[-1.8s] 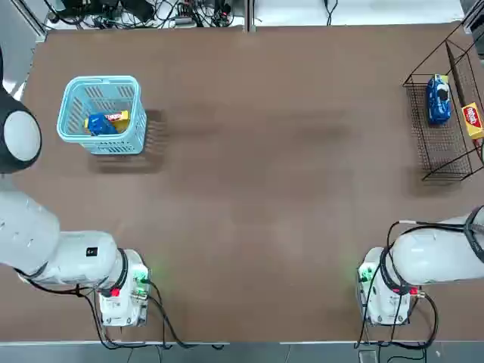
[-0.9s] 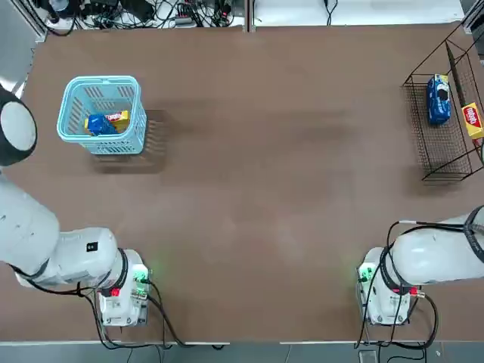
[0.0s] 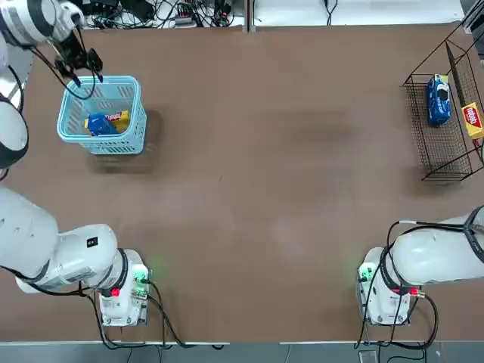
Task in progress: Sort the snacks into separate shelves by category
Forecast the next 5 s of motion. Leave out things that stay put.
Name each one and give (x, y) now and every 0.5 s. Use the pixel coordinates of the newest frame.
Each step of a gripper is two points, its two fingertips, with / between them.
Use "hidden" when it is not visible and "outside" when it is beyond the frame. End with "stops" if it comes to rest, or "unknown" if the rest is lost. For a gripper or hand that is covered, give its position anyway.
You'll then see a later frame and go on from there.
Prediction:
blue cookie pack: (101, 126) (101, 126) (101, 126) (101, 126) (101, 126) (101, 126) (100, 125) (92, 111) (78, 73) (152, 66) (232, 79)
left gripper: (79, 85)/(101, 81) (83, 101)/(105, 96) (87, 116)/(108, 112) (84, 119)/(106, 114) (83, 121)/(104, 116) (87, 124)/(105, 120) (89, 125)/(104, 121) (77, 105)/(92, 100) (58, 58)/(76, 53) (136, 52)/(154, 46) (219, 66)/(237, 63)

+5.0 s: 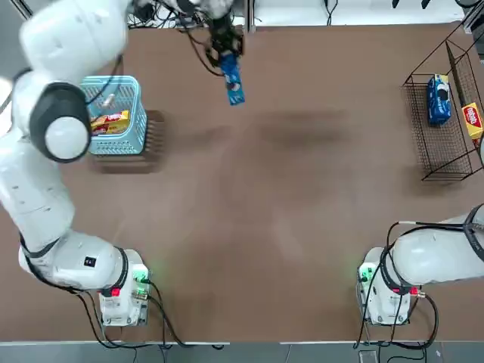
blue cookie pack: (232, 79) (249, 95) (267, 111) (281, 124) (283, 121) stops
left gripper: (219, 66)/(237, 63) (238, 85)/(255, 82) (258, 104)/(273, 101) (273, 118)/(289, 116) (272, 114)/(291, 111) (271, 103)/(293, 100) (237, 58)/(262, 53) (169, 47)/(183, 36) (113, 63)/(123, 47) (103, 85)/(112, 68) (93, 108)/(101, 89)
right gripper: (394, 8)/(423, 9) (389, 11)/(418, 12) (385, 14)/(413, 14) (380, 17)/(408, 17) (375, 18)/(403, 18) (375, 18)/(402, 18) (367, 21)/(394, 21) (330, 39)/(355, 37) (291, 64)/(315, 62) (286, 78)/(309, 76) (280, 93)/(302, 90)

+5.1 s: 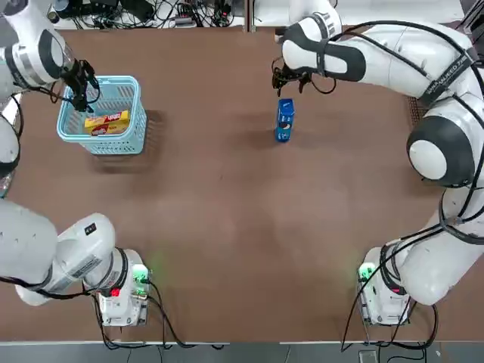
blue cookie pack: (284, 119) (284, 119) (284, 119) (284, 119) (284, 119) (284, 119) (286, 120) (289, 120) (293, 121) (310, 114) (338, 105)
yellow wafer box: (107, 123) (107, 123) (107, 123) (107, 123) (107, 123) (107, 123) (104, 113) (96, 91) (89, 69) (117, 50) (159, 51)
left gripper: (91, 113)/(99, 93) (98, 123)/(107, 104) (104, 128)/(112, 110) (108, 130)/(115, 114) (110, 130)/(116, 115) (111, 129)/(116, 116) (109, 118)/(112, 107) (100, 95)/(104, 84) (92, 73)/(95, 61) (120, 54)/(121, 43) (163, 55)/(164, 44)
right gripper: (279, 96)/(301, 93) (279, 100)/(300, 97) (278, 102)/(299, 99) (277, 103)/(299, 100) (277, 104)/(299, 101) (277, 105)/(298, 102) (280, 106)/(298, 104) (285, 105)/(301, 104) (289, 105)/(304, 104) (305, 97)/(319, 95) (330, 88)/(345, 85)

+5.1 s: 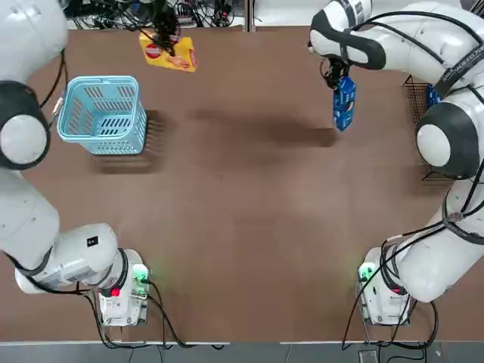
blue cookie pack: (344, 103) (381, 85) (397, 88) (409, 94) (420, 100) (428, 105) (433, 112) (438, 117) (438, 117) (435, 119) (432, 122)
yellow wafer box: (168, 52) (214, 65) (246, 76) (275, 85) (290, 106) (293, 118) (293, 120) (293, 120) (291, 123) stops
left gripper: (172, 56)/(172, 45) (217, 67)/(218, 56) (249, 80)/(250, 69) (277, 90)/(277, 79) (290, 111)/(290, 100) (293, 124)/(293, 113) (293, 126)/(293, 115) (293, 126)/(293, 115) (290, 128)/(291, 116) (290, 128)/(291, 112) (290, 126)/(291, 108)
right gripper: (335, 86)/(350, 82) (371, 73)/(388, 67) (386, 76)/(404, 71) (398, 84)/(417, 78) (409, 91)/(427, 86) (417, 98)/(435, 93) (423, 105)/(441, 101) (427, 110)/(445, 106) (427, 110)/(447, 107) (425, 111)/(448, 107) (423, 111)/(449, 107)

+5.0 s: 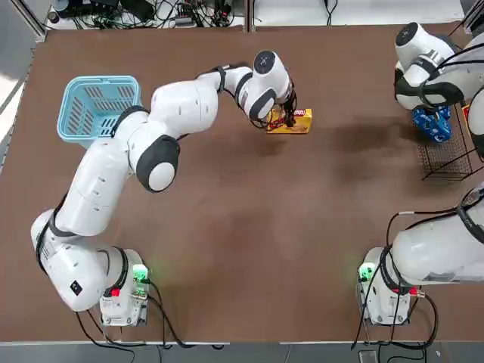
left gripper: (290, 126)/(291, 108) (277, 100)/(278, 82) (241, 69)/(241, 53) (195, 46)/(195, 31) (138, 34)/(141, 19) (98, 30)/(104, 14) (81, 27)/(88, 12) (78, 26)/(85, 10) stops
right gripper: (423, 111)/(449, 107) (409, 101)/(432, 94) (387, 96)/(406, 86) (367, 87)/(387, 83) (347, 75)/(365, 90) (341, 71)/(355, 94) (339, 72)/(349, 98) (336, 76)/(342, 104) (332, 82)/(334, 108) (326, 89)/(327, 113) (321, 96)/(321, 119)

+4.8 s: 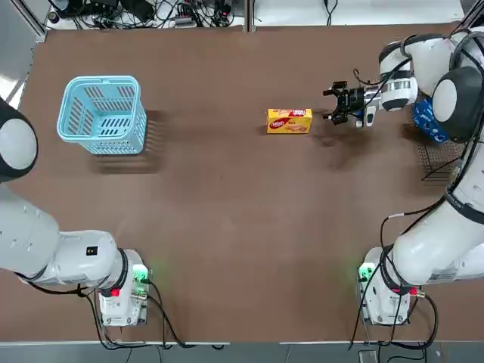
yellow wafer box: (289, 121) (289, 121) (289, 121) (289, 121) (289, 120) (293, 114) (308, 105) (337, 102) (375, 93) (418, 70) (448, 51)
right gripper: (323, 93)/(323, 116) (317, 100)/(318, 124) (312, 105)/(314, 129) (308, 106)/(309, 130) (305, 110)/(305, 126) (309, 104)/(309, 118) (323, 90)/(326, 102) (349, 80)/(356, 87) (379, 66)/(389, 69) (413, 41)/(424, 41) (436, 32)/(448, 30)

